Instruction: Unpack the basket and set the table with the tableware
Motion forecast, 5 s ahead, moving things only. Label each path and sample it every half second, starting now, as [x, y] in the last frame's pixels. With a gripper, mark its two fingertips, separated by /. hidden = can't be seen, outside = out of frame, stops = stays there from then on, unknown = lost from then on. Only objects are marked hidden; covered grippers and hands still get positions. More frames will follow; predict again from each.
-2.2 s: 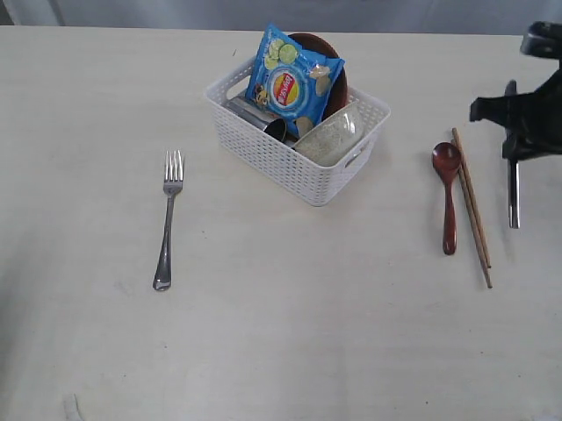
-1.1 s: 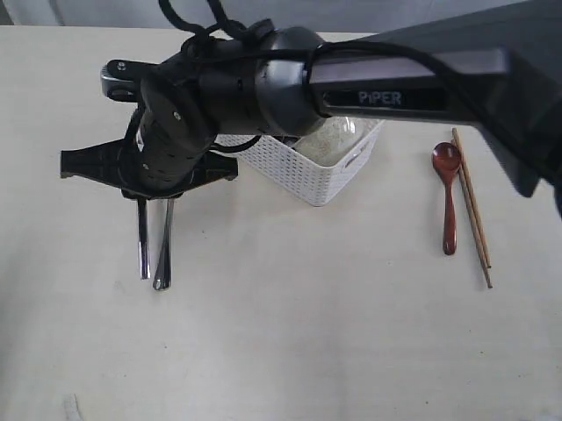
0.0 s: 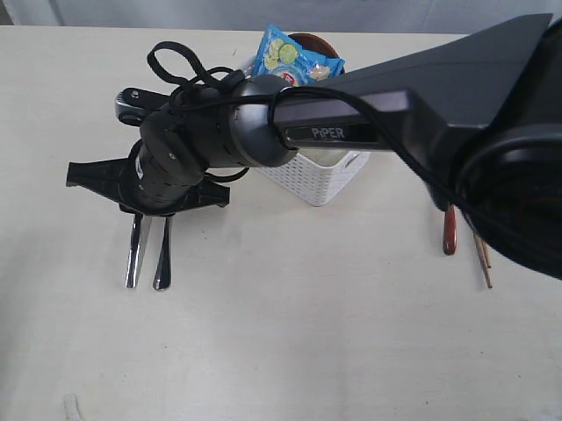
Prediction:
steel table knife: [137, 218] [139, 220] [141, 218] [152, 215] stops
robot's right gripper: [137, 205]/[147, 206] [139, 208]/[149, 209] [140, 206]/[150, 207] [134, 204]/[157, 207] [119, 180]/[143, 182] [180, 144]/[203, 141] [153, 195]/[176, 189] [160, 225]/[160, 225] [211, 85]/[211, 85] [335, 33]/[335, 33] [311, 57]/[347, 49]

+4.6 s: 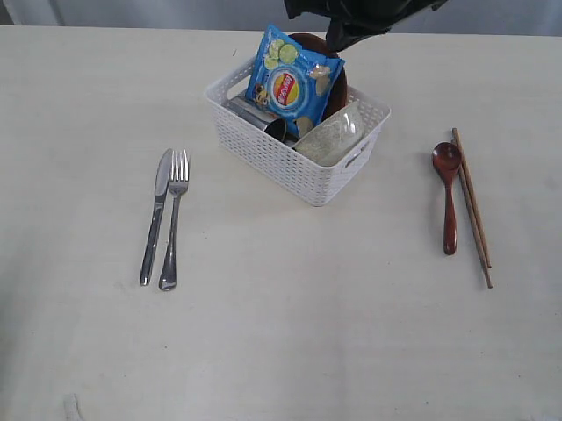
blue bag of chips: [292, 82] [292, 82] [295, 74] [368, 65] [440, 56] [438, 62] [436, 67] stops
brown wooden plate: [309, 77] [309, 77] [308, 70] [375, 71] [442, 71] [439, 77] [437, 83] stops
robot's right gripper: [329, 47]/[329, 47] [315, 62]/[351, 53] [324, 37]/[334, 34] outside [471, 75]/[475, 82] [462, 86]/[466, 95] [493, 73]/[503, 91] outside [338, 21]/[368, 25] [336, 111]/[366, 113] [332, 118]/[361, 121]

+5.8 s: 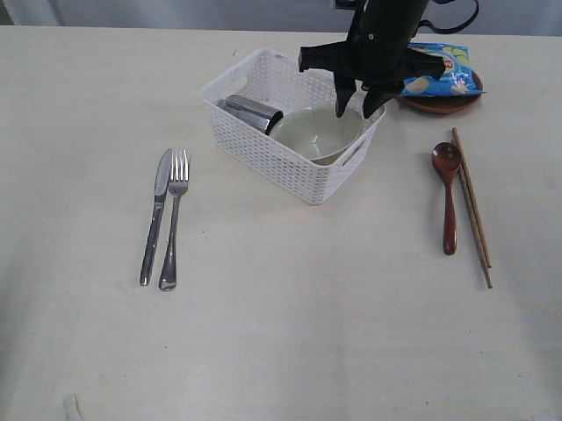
white plastic basket: [293, 125] [293, 124] [293, 124] [297, 115] [301, 106] [304, 101] stops
pale ceramic bowl: [317, 138] [313, 124] [314, 31] [312, 83] [309, 135] [289, 189] [264, 225] [269, 224] [270, 216] stops
steel cup: [252, 116] [250, 112] [261, 115] [265, 107] [269, 99] [271, 95] stops
robot's right gripper: [336, 113]/[364, 115] [348, 105]/[352, 105] [351, 9]/[355, 10] [287, 173]/[291, 173] [336, 173]/[340, 173] [298, 187]/[301, 187] [307, 220]/[310, 219] [307, 204]/[310, 204] [307, 202]/[310, 202] [305, 91]/[333, 89] [274, 68]/[296, 71]

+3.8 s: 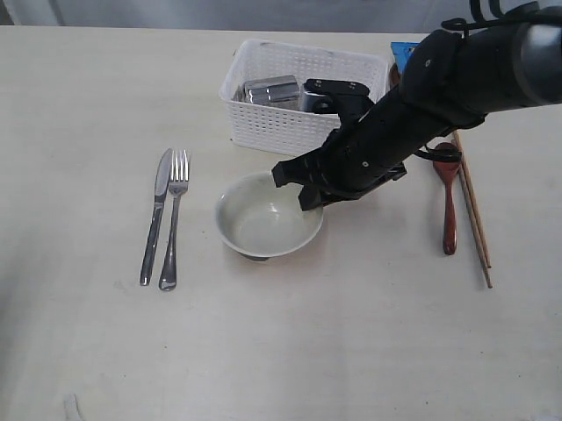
steel cup: [271, 95] [271, 95] [271, 95] [271, 95] [271, 96] [280, 86] [290, 31] [230, 51] [151, 64] [173, 84] [183, 101]
robot's right gripper: [307, 203]/[310, 203] [295, 184]/[320, 182] [291, 22]/[316, 25] [293, 66]/[313, 72] [284, 71]/[302, 81] [264, 88]/[278, 95] [279, 3]/[283, 4] [201, 51]/[205, 50] [124, 72]/[129, 69] [168, 101]/[172, 99] [160, 115]/[164, 113]

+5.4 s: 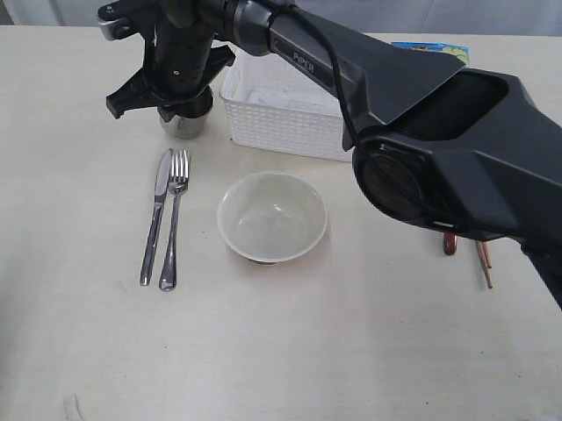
steel cup: [185, 108] [172, 105] stops
red-brown wooden spoon: [448, 197] [448, 197] [448, 197] [448, 197] [448, 197] [448, 197] [448, 197] [448, 197] [448, 197] [448, 197] [400, 141]
robot's right gripper: [163, 115]/[167, 114] [147, 109]/[168, 99] [149, 84]/[171, 73] [153, 25]/[153, 24] [275, 13]/[275, 13] outside [495, 34]/[495, 34] [467, 159]/[471, 159] [442, 187]/[470, 187] [436, 208]/[462, 209] [434, 173]/[444, 173]

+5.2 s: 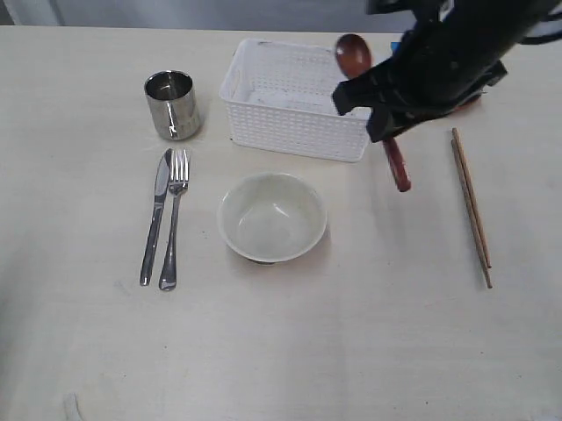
red-brown wooden spoon: [376, 112] [292, 202] [295, 224] [295, 228] [295, 243] stops
wooden chopstick: [472, 214] [472, 214] [472, 214] [472, 214] [472, 214] [472, 214] [472, 214] [472, 213] [471, 210] [463, 208] [445, 207]
wooden chopstick: [472, 198] [472, 198] [472, 198] [472, 198] [472, 198] [472, 198] [472, 198] [472, 198] [474, 194] [469, 193] [459, 192]
robot's right gripper: [369, 133]/[379, 130] [299, 219]/[308, 212] [301, 240]/[309, 234] [294, 245]/[314, 230] [350, 156]/[376, 145] [476, 156]/[505, 160] [469, 176]/[483, 178] [463, 183]/[477, 185] [464, 183]/[475, 184] [469, 173]/[469, 173] [428, 176]/[454, 178]

